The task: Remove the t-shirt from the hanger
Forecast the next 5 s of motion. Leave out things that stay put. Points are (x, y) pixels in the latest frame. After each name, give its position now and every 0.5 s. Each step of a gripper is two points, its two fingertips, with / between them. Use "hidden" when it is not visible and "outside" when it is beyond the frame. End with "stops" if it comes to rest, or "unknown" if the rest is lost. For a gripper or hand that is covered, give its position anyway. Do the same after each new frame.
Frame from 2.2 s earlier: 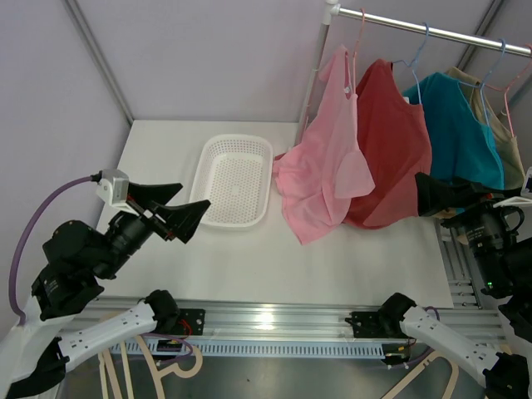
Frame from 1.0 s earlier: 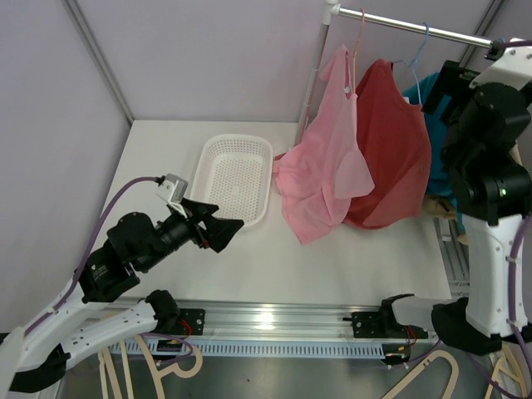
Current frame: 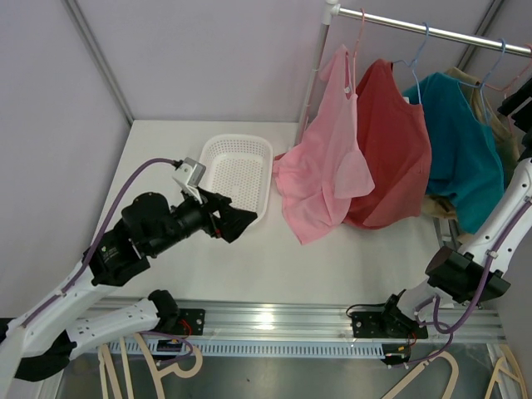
beige t-shirt: (482, 154) (482, 154) (478, 152) (466, 152) (460, 161) (460, 161) (457, 163) (448, 171) (434, 189) (422, 202) (418, 200)
teal t-shirt: (457, 150) (457, 150) (452, 148) (439, 146) (438, 146) (439, 144) (438, 145) (435, 149) (430, 156) (423, 164) (421, 165)
pink wire hanger: (505, 93) (505, 93) (506, 95) (508, 98) (507, 98) (507, 96) (506, 94) (501, 102) (491, 125) (476, 138) (466, 134)
blue wire hanger: (477, 89) (477, 89) (475, 89) (472, 89) (472, 89) (472, 89) (472, 89) (471, 90) (469, 92) (467, 94) (465, 95)
robot's left gripper: (232, 199)/(256, 213) (237, 194)/(262, 207) (239, 194)/(265, 207) (237, 194)/(263, 207) (234, 194)/(260, 206) (234, 195)/(260, 207) (234, 195)/(260, 207) (227, 197)/(253, 210) (245, 199)/(268, 225) (334, 235)/(348, 276) (376, 246)/(387, 290)
robot's right gripper: (507, 101)/outside (501, 113)/(521, 126) (503, 114)/(514, 121) (497, 111)/(497, 111) (495, 108)/(498, 109) (496, 108)/(496, 108) (499, 95)/(499, 95) (485, 123)/(485, 123) (479, 141)/(479, 141) (455, 149)/(455, 149) (452, 147)/(452, 147)

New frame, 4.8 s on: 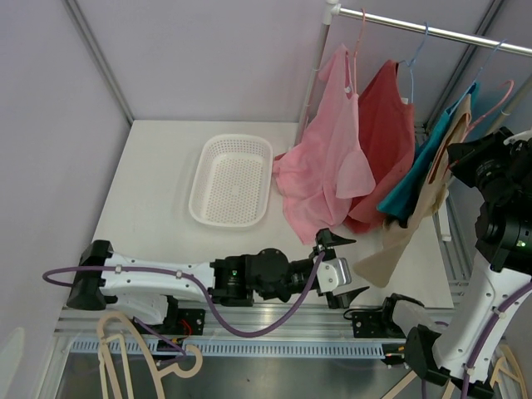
beige t-shirt: (416, 204) (421, 196) (422, 195) (409, 220) (400, 217) (392, 219) (392, 237) (320, 221) (219, 181) (239, 125) (241, 175)
teal t-shirt: (421, 166) (421, 164) (419, 164) (426, 156) (418, 149) (433, 147) (427, 158) (419, 171) stops
pink wire hanger: (465, 136) (467, 132) (466, 131) (458, 133) (458, 135) (462, 169) (480, 167) (485, 143) (487, 118) (495, 97) (501, 97)
robot's left gripper: (356, 243)/(369, 286) (398, 248)/(409, 288) (401, 246)/(401, 246) (377, 269)/(377, 269) (358, 285)/(358, 285) (382, 191)/(382, 191) (359, 254)/(359, 254) (298, 168)/(298, 168) (277, 71)/(277, 71) (203, 21)/(203, 21) (219, 118)/(219, 118)
robot's right gripper: (452, 146)/(452, 146) (454, 143)/(454, 143) (453, 144)/(453, 144) (455, 137)/(455, 137) (455, 122)/(455, 122) (457, 165)/(457, 165) (488, 153)/(488, 153) (486, 135)/(486, 135) (485, 111)/(485, 111) (495, 89)/(495, 89) (500, 92)/(500, 92)

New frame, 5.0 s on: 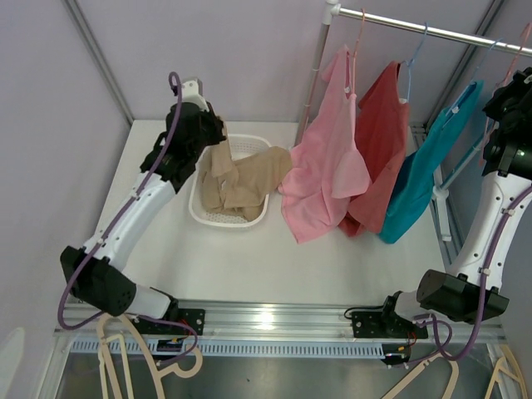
teal t-shirt: (421, 170) (422, 169) (423, 167) (424, 166) (425, 166) (425, 166) (425, 166) (425, 166) (426, 162) (428, 151) (426, 153)
pink wire hanger: (501, 97) (506, 92) (507, 89) (493, 94) (489, 101) (483, 104) (483, 105) (482, 105) (483, 105) hidden hidden
blue wire hanger: (464, 95) (464, 93) (464, 92) (465, 92) (466, 93) (466, 93) (466, 93) (466, 93) (466, 89) (465, 80) (461, 85)
robot's left gripper: (220, 122)/(220, 122) (238, 156)/(238, 156) (247, 161)/(247, 161) (248, 166)/(248, 166) (228, 172)/(253, 165) (231, 167)/(260, 165) (233, 167)/(264, 169) (230, 169)/(261, 171) (230, 170)/(261, 172) (229, 168)/(259, 171) (250, 173)/(282, 186)
robot's right gripper: (499, 92)/(499, 92) (502, 82)/(502, 82) (504, 84)/(504, 84) (487, 95)/(487, 95) (498, 94)/(502, 96) (502, 78)/(514, 83) (468, 69)/(480, 75) (459, 86)/(471, 92) (461, 92)/(462, 93) (459, 84)/(459, 84) (461, 93)/(461, 93)

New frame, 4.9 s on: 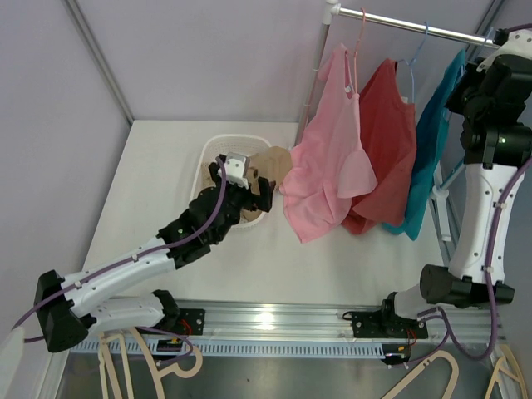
teal t-shirt: (427, 150) (422, 165) (417, 177) (416, 178) (416, 176) (407, 205) (397, 220) (382, 229) (375, 237) (369, 248) (285, 178)
blue wire hanger: (460, 81) (464, 101) (464, 114) (461, 115) (460, 115) (453, 121) (449, 120) (453, 140) (455, 122) (455, 93) (463, 85)
robot's left gripper: (242, 172)/(274, 181) (309, 201)/(334, 233) (360, 226)/(379, 267) (393, 228)/(411, 268) (399, 235)/(399, 235) (394, 265)/(394, 265) (379, 302)/(379, 302) (371, 228)/(371, 228) (366, 236)/(366, 236) (358, 229)/(358, 229) (286, 90)/(286, 90)
robot's right gripper: (459, 88)/(459, 88) (458, 108)/(458, 108) (456, 120)/(456, 120) (450, 123)/(450, 123) (450, 123)/(450, 123) (445, 120)/(445, 120) (447, 108)/(447, 108) (455, 123)/(455, 123) (463, 101)/(463, 101) (457, 77)/(457, 77) (469, 65)/(469, 65)

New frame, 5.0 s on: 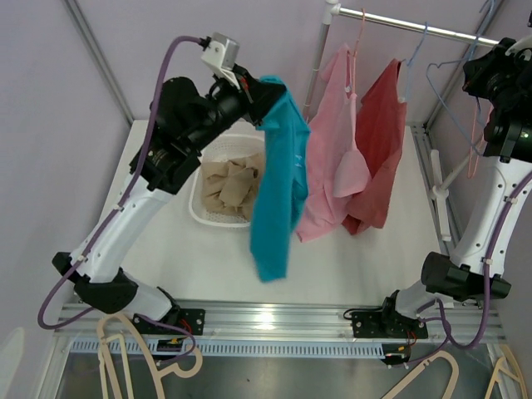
teal t-shirt: (278, 173) (256, 141) (240, 129) (242, 158) (243, 176) stops
red t-shirt: (374, 152) (382, 153) (385, 153) (384, 153) (384, 153) (384, 153) (384, 153) (383, 152) (384, 147) (389, 147) (386, 163)
blue wire hanger: (464, 85) (456, 92) (447, 100) (448, 100) (449, 100) (449, 100) (451, 100) (453, 100) (453, 99) stops
blue wire hanger: (409, 73) (409, 73) (409, 73) (409, 73) (409, 73) (409, 73) (409, 73) (407, 71) (407, 66) (419, 66) (432, 85)
robot's left gripper: (283, 85)/(283, 85) (236, 15)/(236, 15) (209, 41)/(209, 41) (243, 136)/(243, 136) (255, 184)/(255, 184) (250, 194)/(264, 185) (243, 162)/(266, 157) (230, 154)/(257, 153) (255, 153)/(282, 166) (269, 157)/(298, 179) (293, 170)/(323, 200)
robot's right gripper: (468, 65)/(468, 65) (460, 71)/(460, 71) (451, 91)/(451, 91) (454, 76)/(481, 85) (436, 60)/(467, 66) (403, 72)/(429, 77) (399, 76)/(419, 79) (405, 82)/(405, 82) (404, 75)/(404, 75) (415, 79)/(415, 79) (429, 89)/(429, 89)

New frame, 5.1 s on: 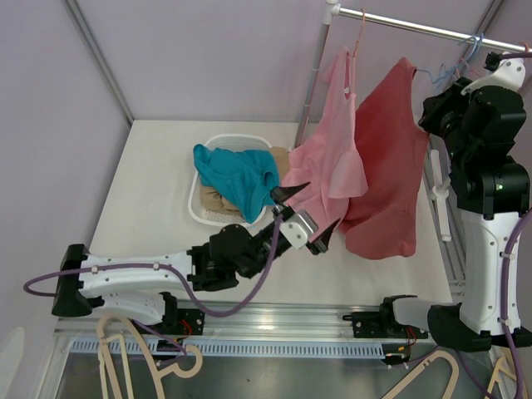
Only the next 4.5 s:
red t-shirt: (385, 169) (380, 185) (375, 186) (372, 174) (370, 185) (369, 211) (366, 212) (351, 204) (329, 227) (260, 194)
pink t-shirt: (326, 162) (320, 171) (319, 171) (319, 171) (321, 169) (324, 162) (323, 155) (324, 155) (326, 151) (330, 137)
blue wire hanger: (457, 96) (457, 96) (459, 96) (458, 96) (455, 96) (451, 93) (453, 93) (449, 92) (444, 93) (443, 94)
blue wire hanger: (435, 91) (439, 115) (428, 120) (422, 117) (416, 118) (419, 121) (419, 122) (432, 126) (418, 86) (416, 72)
robot's left gripper: (311, 183)/(339, 217) (356, 217)/(381, 252) (364, 209)/(390, 245) (371, 228)/(376, 234) (377, 249)/(377, 249) (365, 273)/(365, 273) (360, 261)/(360, 261) (353, 191)/(353, 191) (356, 244)/(356, 244) (247, 56)/(247, 56)
robot's right gripper: (429, 100)/(429, 100) (433, 120)/(433, 120) (417, 127)/(417, 127) (411, 123)/(411, 123) (411, 115)/(411, 115) (429, 106)/(429, 106) (411, 112)/(411, 112) (436, 112)/(436, 112) (421, 75)/(421, 75) (426, 54)/(426, 54)

